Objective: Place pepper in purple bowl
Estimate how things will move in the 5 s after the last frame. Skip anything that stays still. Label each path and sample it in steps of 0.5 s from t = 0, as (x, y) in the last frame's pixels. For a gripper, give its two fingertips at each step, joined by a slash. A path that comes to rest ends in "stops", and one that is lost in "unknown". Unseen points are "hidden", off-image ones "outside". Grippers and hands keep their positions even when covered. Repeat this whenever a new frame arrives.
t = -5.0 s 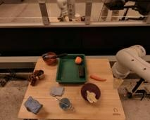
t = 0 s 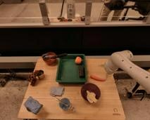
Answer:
robot's right gripper: (107, 78)/(99, 65) (106, 78)/(99, 65) (105, 79)/(99, 66) (105, 79)/(98, 66) (104, 79)/(98, 66) (104, 80)/(98, 67) (103, 80)/(97, 68) (102, 81)/(97, 68) stops

